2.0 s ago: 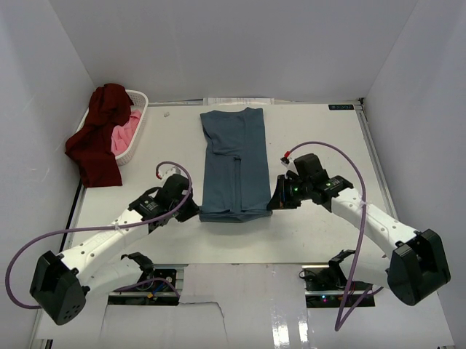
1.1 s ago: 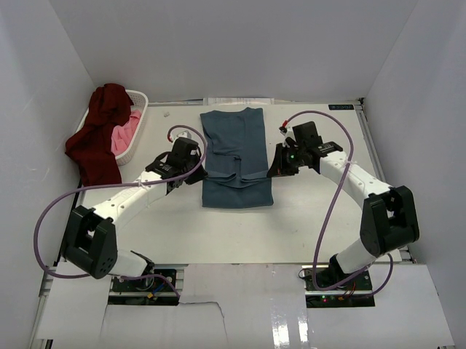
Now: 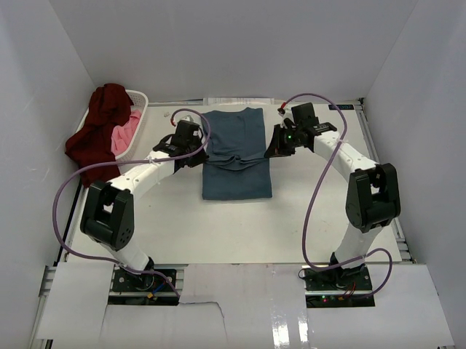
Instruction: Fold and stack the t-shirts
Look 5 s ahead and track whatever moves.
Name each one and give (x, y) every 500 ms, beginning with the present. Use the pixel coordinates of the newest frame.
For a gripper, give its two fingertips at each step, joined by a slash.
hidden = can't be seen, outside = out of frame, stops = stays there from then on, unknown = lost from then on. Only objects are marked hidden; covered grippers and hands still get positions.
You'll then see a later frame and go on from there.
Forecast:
robot's left gripper: (206, 159)/(206, 159) (208, 148)/(208, 148) (209, 150)/(209, 150) (207, 149)/(207, 149) (206, 148)/(209, 147) (196, 134)/(215, 125) (198, 180)/(216, 172) (196, 196)/(213, 186) (198, 197)/(214, 186) stops
robot's right gripper: (266, 155)/(266, 155) (265, 149)/(265, 149) (263, 146)/(263, 146) (263, 144)/(263, 144) (260, 142)/(265, 143) (264, 134)/(272, 135) (262, 175)/(271, 177) (265, 194)/(274, 197) (262, 188)/(271, 193) (264, 184)/(268, 187) (267, 186)/(267, 186)

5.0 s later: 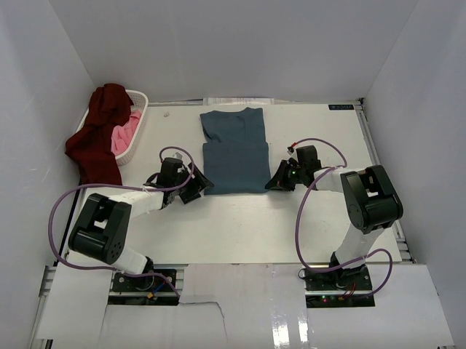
blue t-shirt: (235, 153) (235, 153) (236, 153) (239, 165) (244, 184) (246, 185) (248, 184) (248, 177) (248, 170) (250, 160) (252, 149)
robot's left gripper: (200, 195)/(213, 185) (204, 193)/(213, 186) (208, 193)/(209, 192) (211, 201)/(212, 200) (213, 230)/(214, 230) (214, 219)/(215, 218) (217, 200)/(218, 199) (214, 170)/(214, 170) (218, 156)/(219, 155) (222, 147)/(223, 146) (224, 130)/(225, 130)
robot's right gripper: (267, 186)/(267, 186) (267, 187)/(267, 187) (267, 187)/(267, 187) (268, 198)/(268, 198) (276, 234)/(276, 234) (276, 224)/(276, 224) (275, 208)/(275, 208) (279, 184)/(279, 184) (281, 169)/(281, 169) (281, 156)/(281, 156) (281, 138)/(281, 138)

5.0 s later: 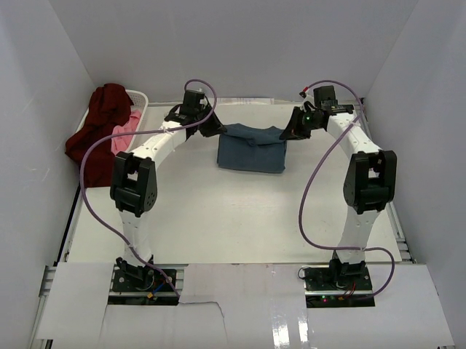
blue t-shirt: (252, 148) (252, 143) (253, 137) (254, 134) (255, 132) (254, 136) (251, 144) (249, 163) (249, 186) (248, 196) (248, 197)
robot's left gripper: (224, 130)/(225, 130) (224, 131)/(225, 131) (224, 124)/(225, 124) (228, 116)/(229, 116) (233, 102)/(233, 102) (222, 118)/(222, 118) (212, 142)/(213, 142) (201, 196)/(202, 196) (208, 223)/(208, 223) (211, 237)/(212, 237) (211, 239)/(212, 239)
robot's right gripper: (281, 138)/(281, 138) (282, 138)/(282, 138) (282, 129)/(283, 129) (284, 126)/(284, 126) (287, 121)/(287, 122) (278, 131)/(278, 131) (267, 168)/(267, 168) (262, 196)/(262, 196) (273, 233)/(274, 233) (282, 242)/(282, 242) (283, 243)/(283, 243)

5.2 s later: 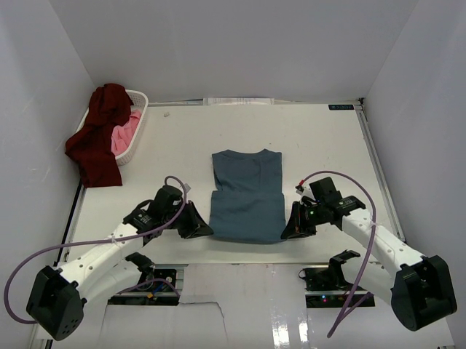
blue t-shirt: (248, 197) (247, 194) (247, 189) (247, 184) (247, 180) (246, 176) (246, 172) (248, 169) (250, 162) (249, 152) (251, 150)
robot's left gripper: (211, 232)/(212, 232) (210, 228)/(211, 228) (211, 218)/(212, 218) (213, 210)/(214, 210) (211, 189)/(212, 188) (210, 173)/(211, 172) (210, 164)/(211, 164) (214, 157)/(215, 156) (218, 153)/(218, 152) (216, 136)/(217, 135) (222, 136)/(223, 135)
robot's right gripper: (282, 237)/(283, 237) (283, 233)/(283, 233) (282, 212)/(282, 212) (279, 197)/(279, 197) (279, 185)/(279, 185) (280, 176)/(280, 176) (278, 164)/(278, 164) (276, 151)/(277, 151) (271, 139)/(271, 140) (269, 130)/(269, 130) (272, 139)/(273, 139)

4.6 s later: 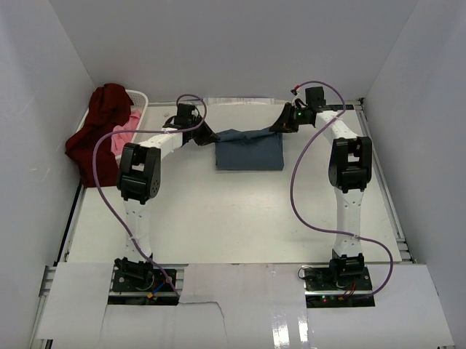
blue t-shirt: (249, 150) (251, 149) (252, 147) (254, 146) (256, 145) (252, 155) (245, 171) (241, 187) (236, 200) (235, 195) (234, 192)
robot's left gripper: (218, 139)/(219, 139) (222, 135)/(223, 135) (226, 125)/(227, 124) (234, 111)/(234, 111) (237, 128)/(238, 127) (236, 132)/(236, 132) (222, 156)/(223, 156) (211, 191)/(212, 191) (206, 183)/(207, 183) (202, 178)/(203, 177) (203, 177)/(203, 177)
robot's right gripper: (271, 130)/(271, 130) (273, 137)/(273, 137) (276, 129)/(276, 130) (284, 128)/(284, 128) (285, 135)/(285, 135) (282, 141)/(282, 141) (271, 154)/(271, 154) (262, 188)/(262, 188) (264, 182)/(264, 182) (261, 169)/(261, 169) (258, 165)/(259, 165)

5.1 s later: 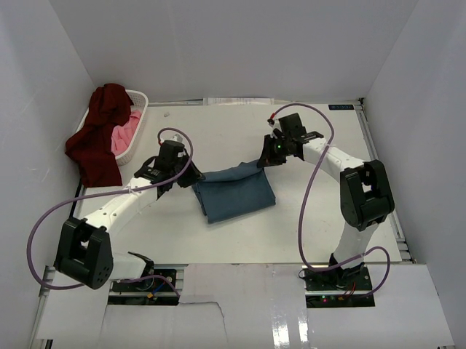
blue t-shirt: (234, 192) (236, 196) (240, 202) (245, 212) (248, 218) (251, 239) (254, 257) stops
robot's left gripper: (203, 177)/(204, 177) (208, 192)/(209, 191) (218, 229)/(219, 228) (219, 249)/(220, 248) (224, 242)/(224, 241) (214, 265)/(215, 264) (205, 271)/(217, 259) (199, 245)/(217, 235) (213, 217)/(218, 215) (219, 214)/(223, 212) (221, 214)/(223, 213)
robot's right gripper: (258, 165)/(259, 165) (262, 169)/(262, 169) (284, 211)/(284, 211) (299, 239)/(299, 239) (299, 230)/(300, 230) (300, 250)/(301, 251) (295, 244)/(307, 245) (281, 230)/(290, 231) (275, 210)/(275, 210) (268, 209)/(268, 209) (264, 205)/(264, 205)

